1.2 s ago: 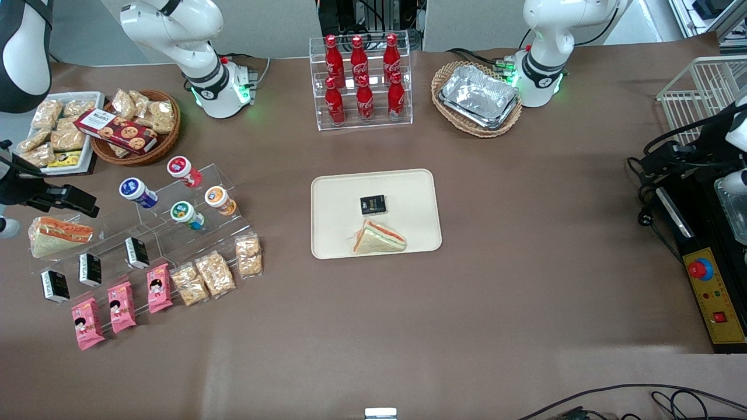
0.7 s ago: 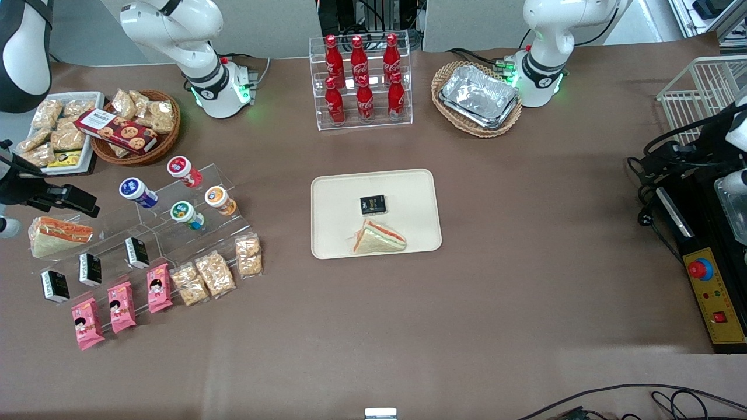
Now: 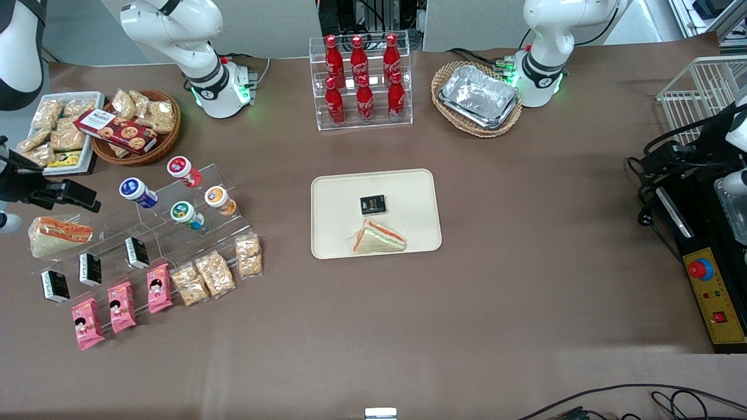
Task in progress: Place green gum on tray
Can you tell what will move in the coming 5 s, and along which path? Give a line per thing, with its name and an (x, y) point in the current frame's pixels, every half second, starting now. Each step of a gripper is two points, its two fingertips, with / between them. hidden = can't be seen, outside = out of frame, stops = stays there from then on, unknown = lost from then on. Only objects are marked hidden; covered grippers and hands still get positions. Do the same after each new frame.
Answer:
green gum bottle: (187, 215) (187, 215) (187, 215) (187, 215) (187, 215) (187, 215) (187, 215) (179, 211) (152, 191) (183, 172) (303, 186)
gripper: (57, 205)/(98, 207) (91, 165)/(127, 165) (108, 173)/(145, 172) (143, 202)/(177, 202) (161, 217)/(193, 217) (165, 217)/(196, 217) (173, 217)/(196, 217) (173, 218)/(192, 218) (120, 187)/(144, 186) (167, 157)/(193, 157) (286, 179)/(309, 182)

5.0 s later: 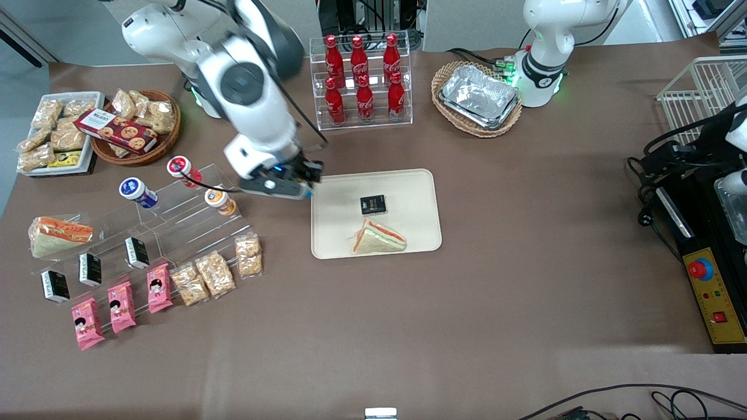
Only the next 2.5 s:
green gum bottle: (307, 187) hidden hidden hidden hidden (330, 194)
gripper: (289, 180)/(311, 183) (315, 189)/(334, 192) (323, 194)/(341, 195) (318, 194)/(346, 197) (266, 192)/(302, 196) (154, 212)/(193, 215)

